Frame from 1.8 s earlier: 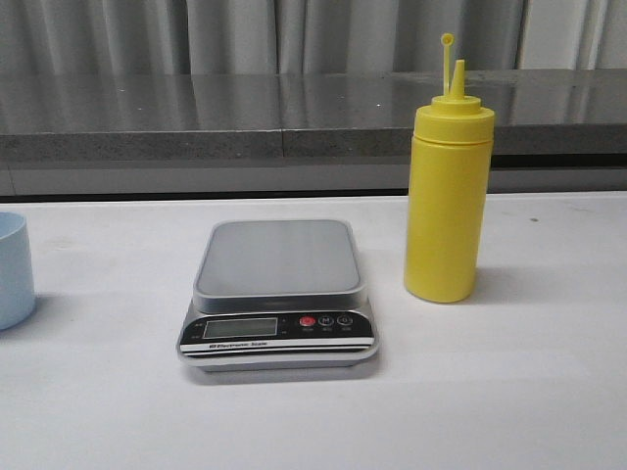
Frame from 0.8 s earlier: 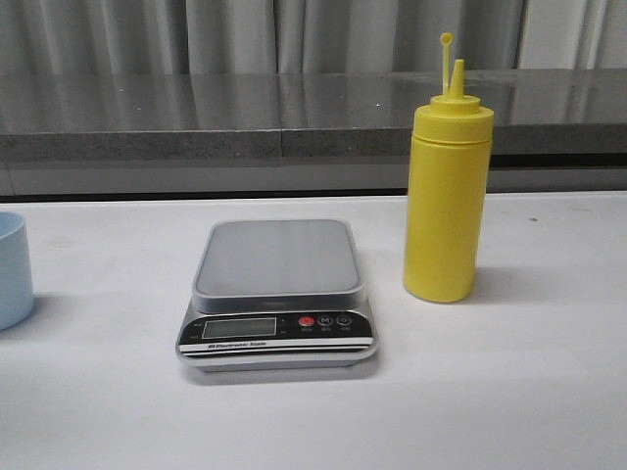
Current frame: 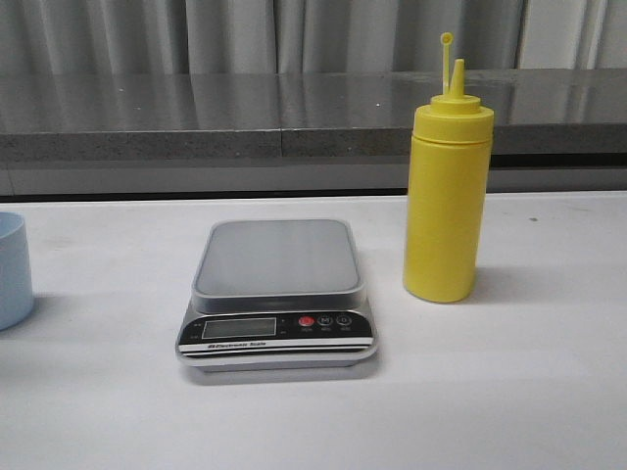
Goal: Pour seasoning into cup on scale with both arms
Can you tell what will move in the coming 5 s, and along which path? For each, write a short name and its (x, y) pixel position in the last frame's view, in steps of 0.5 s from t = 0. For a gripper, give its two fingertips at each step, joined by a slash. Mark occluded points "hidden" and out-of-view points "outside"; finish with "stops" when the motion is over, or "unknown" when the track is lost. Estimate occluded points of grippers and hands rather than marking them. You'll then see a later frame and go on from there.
light blue cup: (2, 270) (2, 270) (2, 270) (7, 257) (78, 195) (183, 134) (253, 190) (256, 203) (260, 206) (266, 207) (266, 207)
robot's left gripper: outside outside outside outside outside (147, 109)/(150, 109) (222, 167)/(225, 167) (229, 186)/(232, 186) (229, 179)/(246, 178) (200, 165)/(260, 164) (79, 4)/outside

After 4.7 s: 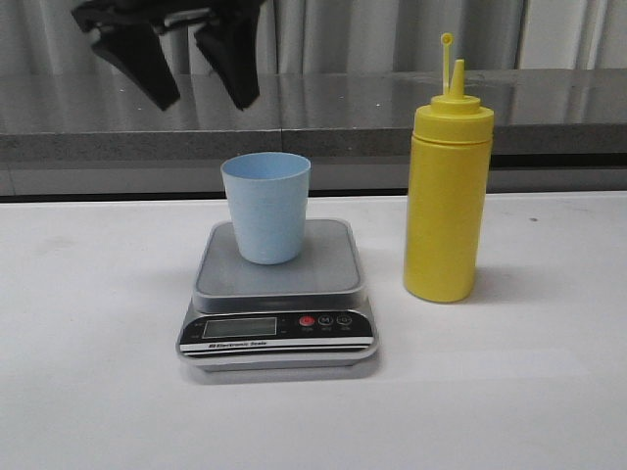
robot's left gripper: (175, 101)/(237, 100) outside outside outside stops
robot's right gripper: outside outside outside outside outside outside outside outside outside (591, 151)/outside (520, 180)/(583, 167)

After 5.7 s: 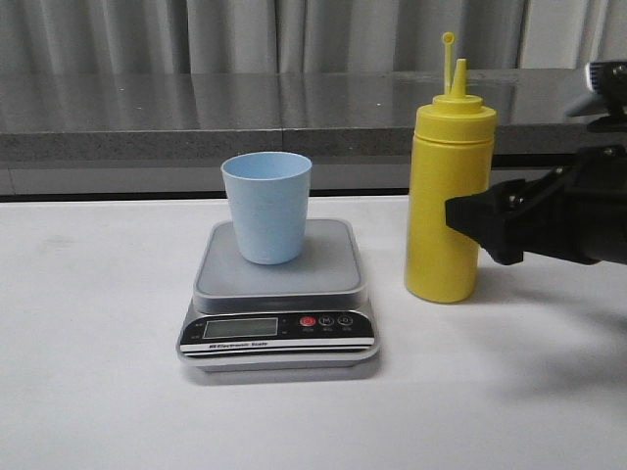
yellow squeeze bottle: (448, 194) (449, 194) (450, 193) (450, 186) (453, 160) (447, 118) (425, 104) (415, 108) (407, 94) (404, 87) (418, 80)
robot's right gripper: (464, 212)/(518, 201) (437, 177)/(488, 166) (417, 196)/(465, 186) (414, 189)/(455, 180) (414, 165)/(456, 151) (405, 143)/(438, 108) (403, 131)/(414, 79) (401, 149)/(390, 95) (392, 123)/(373, 70) (388, 121)/(374, 66) (379, 97)/(407, 47)

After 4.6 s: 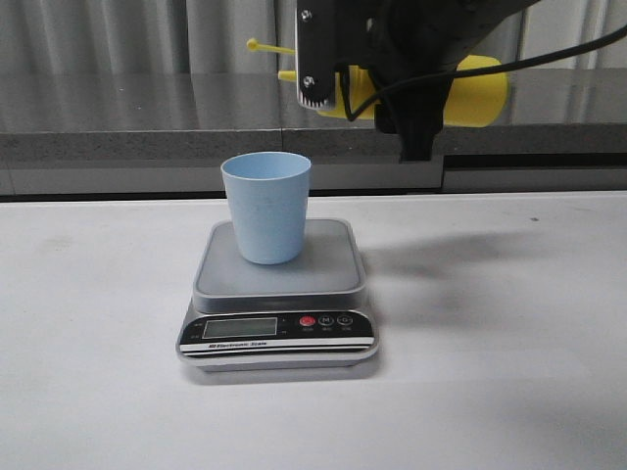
yellow squeeze bottle: (404, 86) (425, 74) (450, 58) (456, 84) (459, 129) (451, 163) (443, 187) (446, 198) (449, 200) stops
robot's right gripper: (384, 122)/(379, 66) (380, 84)/(412, 36) (430, 81)/(479, 52) (413, 72)/(459, 57) (425, 128)/(472, 112) (410, 150)/(455, 136) (401, 192)/(444, 177) (407, 204)/(451, 188) (406, 203)/(456, 185) (409, 199)/(461, 183) (430, 235)/(484, 219)

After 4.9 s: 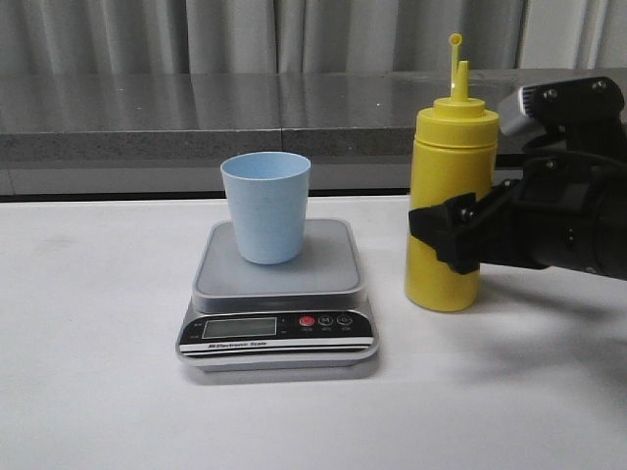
robot's right gripper: (424, 222)/(478, 206) (462, 243)/(521, 228) (559, 140)/outside outside outside outside stops

